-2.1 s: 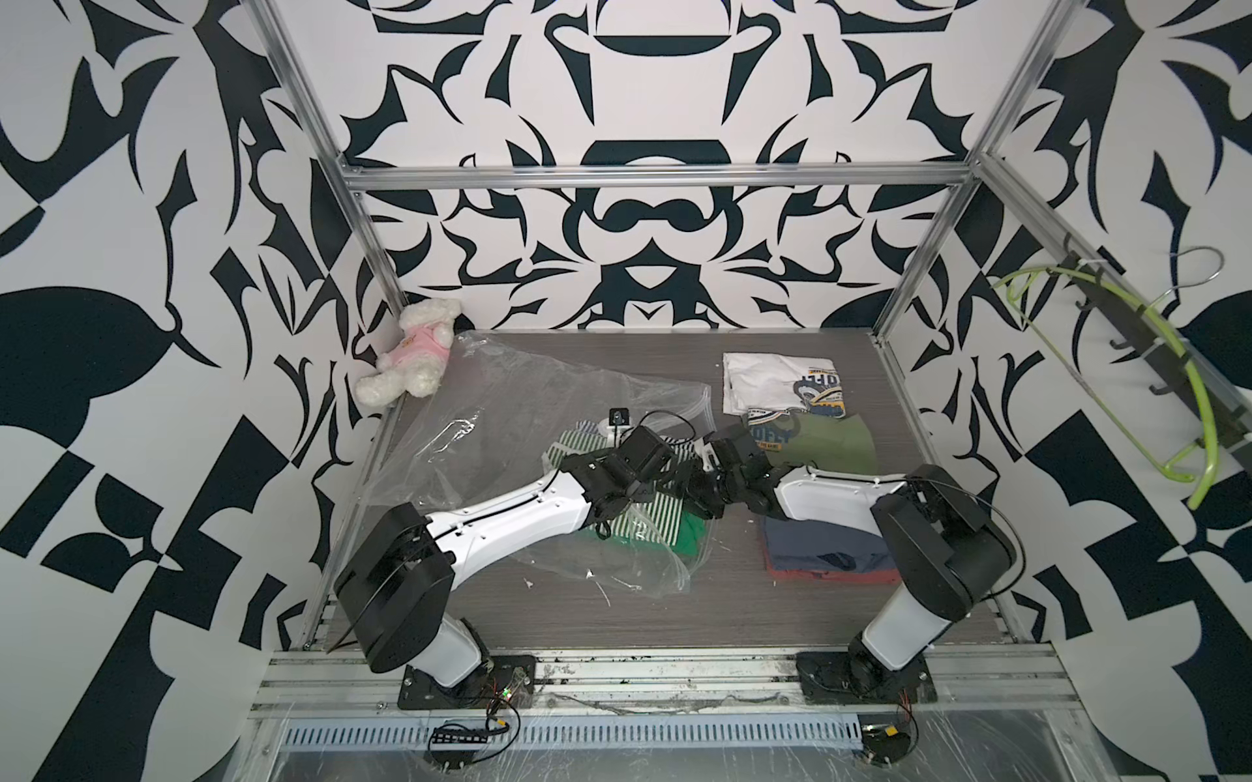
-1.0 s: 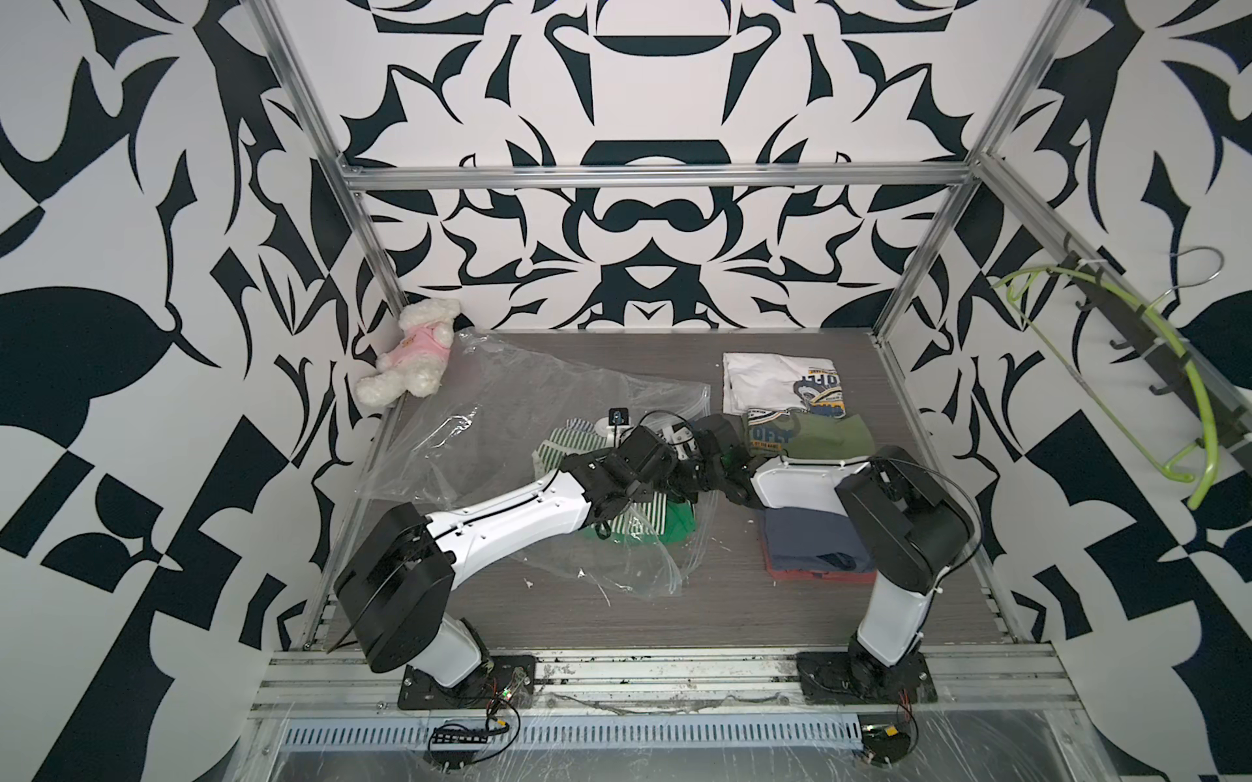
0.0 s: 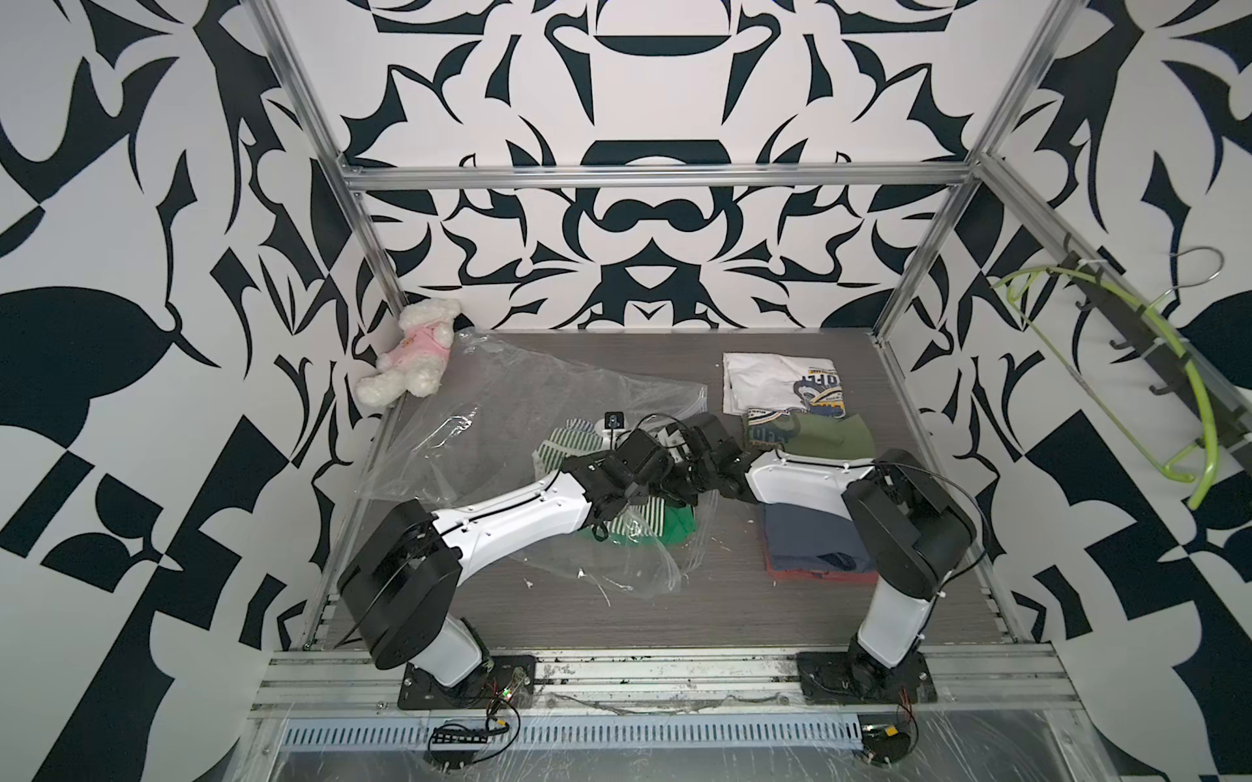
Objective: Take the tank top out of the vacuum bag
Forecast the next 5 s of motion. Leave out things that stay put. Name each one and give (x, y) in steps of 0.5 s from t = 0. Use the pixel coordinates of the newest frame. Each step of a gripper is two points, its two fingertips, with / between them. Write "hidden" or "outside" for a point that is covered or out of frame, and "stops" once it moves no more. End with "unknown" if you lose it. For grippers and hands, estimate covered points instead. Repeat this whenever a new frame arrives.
clear plastic vacuum bag: (540, 456) (540, 454) (542, 452) (548, 435) (554, 419) (560, 403) (559, 403) (557, 403) stops
green and white striped tank top: (608, 479) (610, 479) (659, 475) (678, 447) (696, 419) (714, 391) (752, 388) (774, 391) (783, 393) stops
solid green garment: (632, 500) (634, 500) (642, 500) (642, 478) (642, 456) (642, 434) (641, 432) (640, 431) (637, 433) (633, 437) (630, 441)
left gripper: (667, 477)/(661, 483) (665, 477)/(659, 483) (653, 475)/(648, 481) (649, 448)/(642, 454) (644, 422)/(637, 426) (640, 395)/(632, 399) (637, 402)/(629, 405) (622, 405)/(614, 409) (611, 412)/(603, 416) (604, 420)/(596, 424) (603, 427)/(595, 431)
right gripper: (650, 483)/(653, 491) (650, 481)/(653, 487) (683, 463)/(685, 469) (706, 433)/(708, 439) (730, 402)/(732, 409) (753, 371)/(755, 379) (792, 362)/(794, 370) (809, 363)/(811, 371) (818, 375)/(819, 384) (803, 391)/(805, 403) (727, 398)/(739, 411)

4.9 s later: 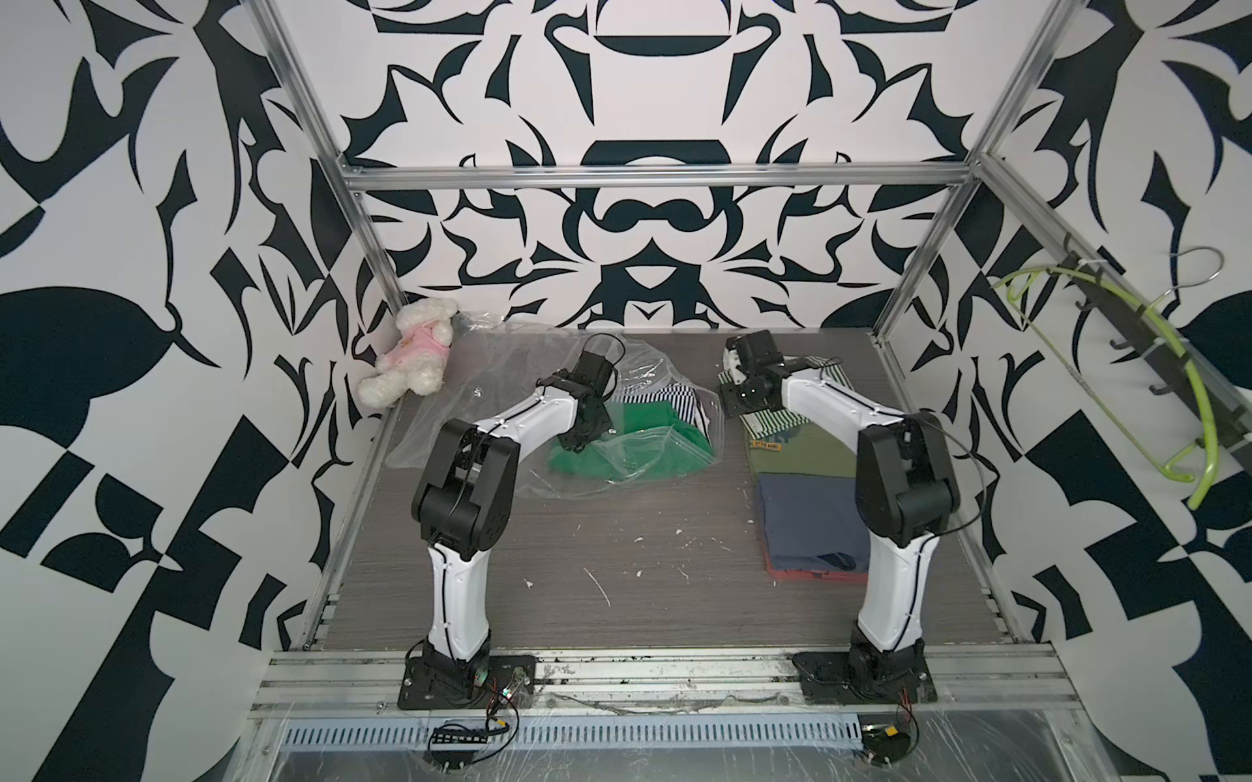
clear plastic vacuum bag: (550, 407) (550, 409) (550, 409) (550, 409) (546, 416) (539, 431) stops
solid green garment: (630, 440) (630, 444) (630, 444) (630, 445) (629, 454) (624, 482) stops
navy and white striped garment: (642, 418) (642, 420) (642, 420) (642, 421) (640, 430) (635, 457) stops
left gripper: (603, 426)/(595, 430) (603, 430)/(595, 434) (603, 431)/(595, 435) (602, 433)/(594, 437) (603, 441)/(595, 445) (613, 463)/(605, 469) (616, 479)/(608, 485) stops
right gripper: (728, 397)/(739, 411) (726, 401)/(736, 411) (725, 385)/(731, 393) (721, 376)/(725, 386) (716, 385)/(720, 401) (679, 438)/(685, 455) (651, 465)/(655, 481) (653, 465)/(657, 477) (640, 475)/(644, 488) (652, 475)/(656, 486) (652, 484)/(656, 496)

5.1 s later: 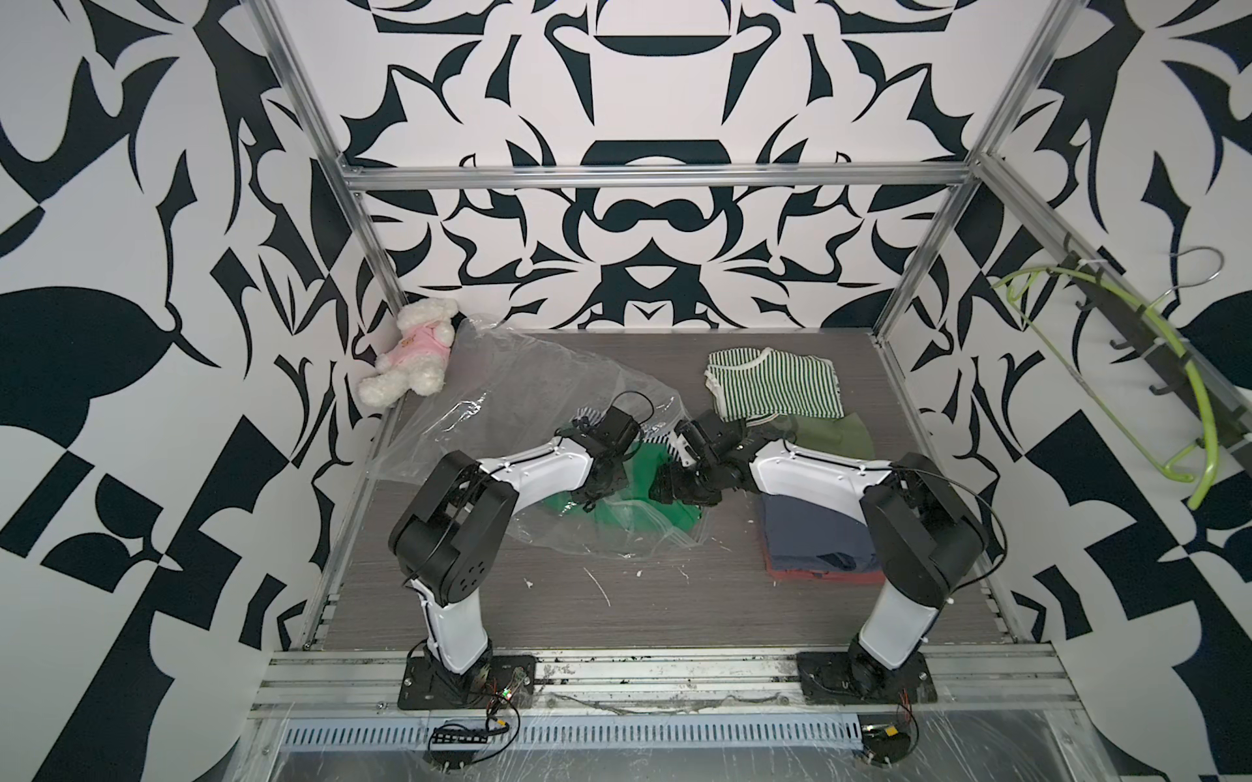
solid green garment: (624, 489) (624, 487) (624, 485) (629, 482) (656, 477) (675, 474) (666, 478) (657, 482) stops
navy and white striped garment: (632, 465) (632, 465) (632, 465) (635, 466) (649, 469) (660, 471) (656, 472) stops
white garment with black stripes: (638, 479) (638, 478) (639, 478) (644, 476) (667, 472) (683, 470) (674, 473) (665, 476) stops
right gripper: (651, 487)/(655, 499) (655, 483)/(659, 493) (658, 478)/(662, 487) (668, 472)/(672, 480) (703, 459)/(706, 466) (728, 449)/(731, 458) (708, 453)/(720, 470) (689, 458)/(709, 481) (673, 462)/(700, 491) (671, 468)/(697, 492) (669, 473)/(695, 494)

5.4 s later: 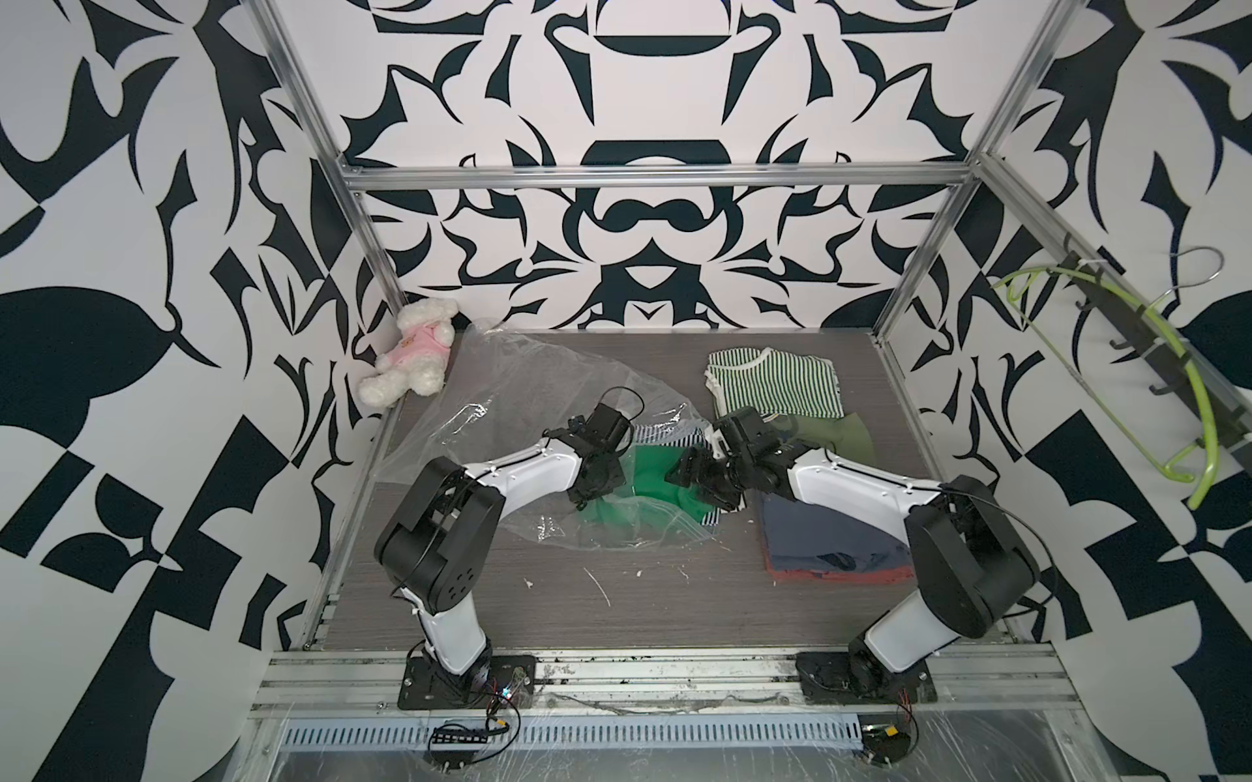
solid green garment: (648, 485) (651, 481) (654, 477) (677, 469) (729, 458) (779, 445) (803, 457) stops
left gripper: (612, 481)/(604, 487) (609, 481)/(601, 487) (606, 481)/(598, 487) (595, 479)/(587, 485) stops
right gripper: (667, 477)/(692, 495) (678, 469)/(695, 483) (689, 461)/(697, 471) (724, 447)/(728, 455) (776, 425)/(778, 433) (832, 415)/(833, 423) (828, 420)/(828, 437) (742, 439)/(751, 458) (722, 466)/(736, 482) (731, 449)/(741, 459) (730, 457)/(742, 471)

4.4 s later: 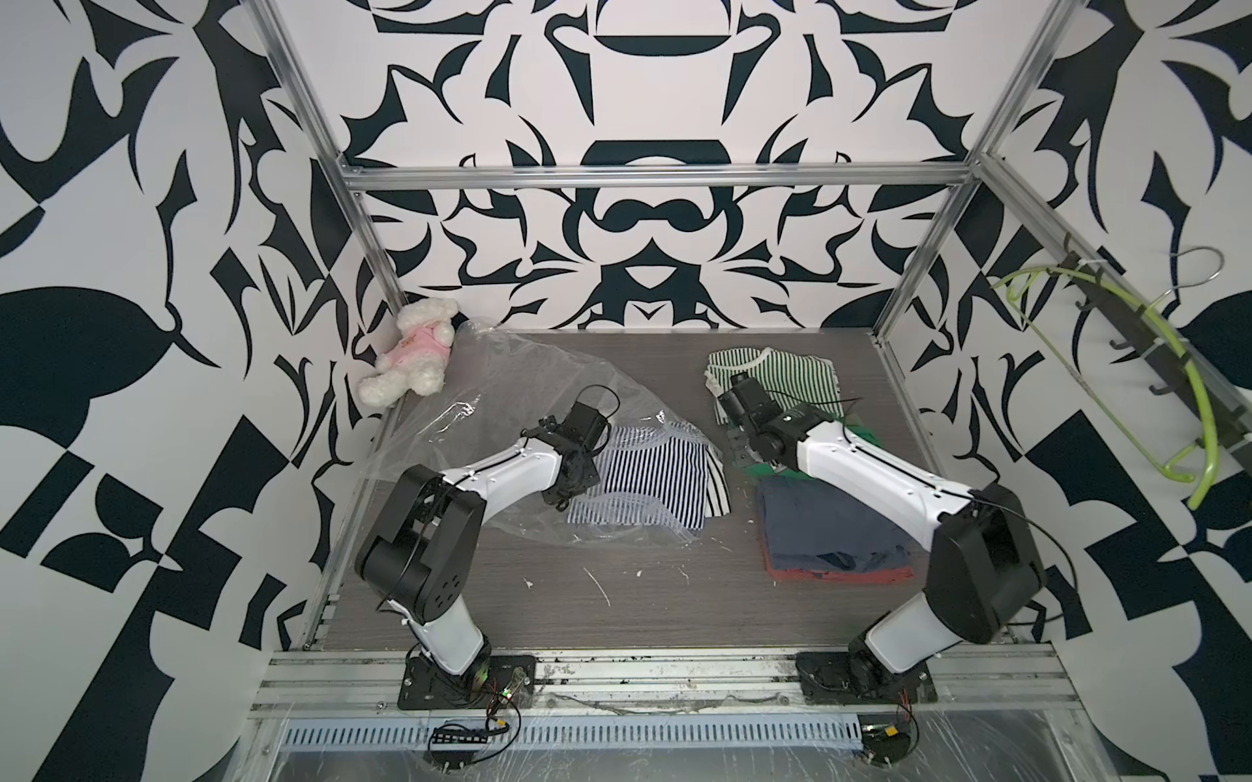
navy and white striped garment: (640, 477) (640, 477) (640, 477) (640, 476) (640, 473) (639, 471) (639, 470) (638, 469) (661, 466) (689, 463) (718, 459)
right gripper: (730, 448)/(739, 457) (738, 454)/(749, 467) (698, 469)/(712, 484) (678, 476)/(695, 491) (683, 468)/(698, 481) (684, 461)/(693, 473) (675, 459)/(682, 470) (667, 458)/(671, 466) (690, 447)/(694, 455) (720, 435)/(724, 441) (751, 422)/(755, 428)

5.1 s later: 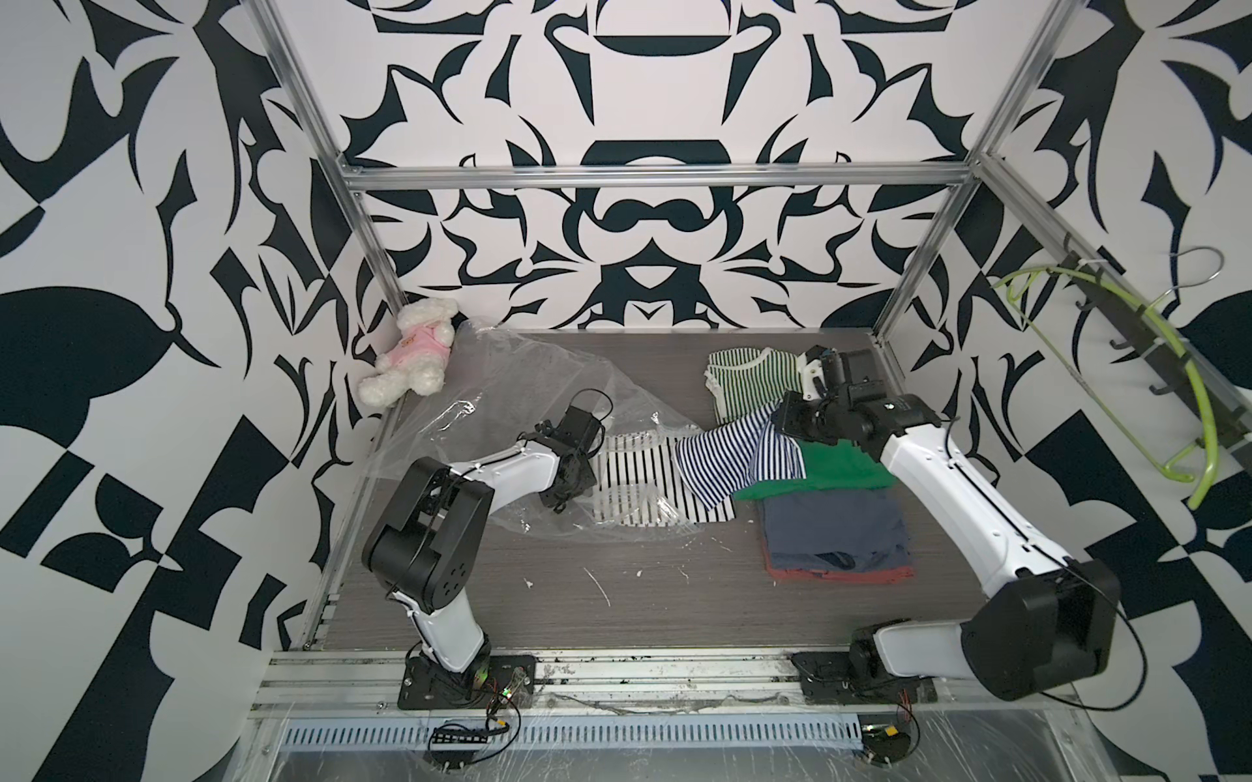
navy and white striped garment: (739, 454) (770, 454) (801, 454) (812, 454) (812, 454) (812, 454) (823, 452) (842, 465) stops
right gripper: (773, 416)/(777, 424) (808, 429)/(812, 437) (843, 442)/(847, 449) (858, 457)/(869, 473) (862, 464)/(876, 486) (866, 463)/(875, 476) (881, 454)/(885, 462) (901, 469)/(915, 492) (815, 459)/(821, 478) (756, 459)/(762, 480) (747, 463)/(754, 485)

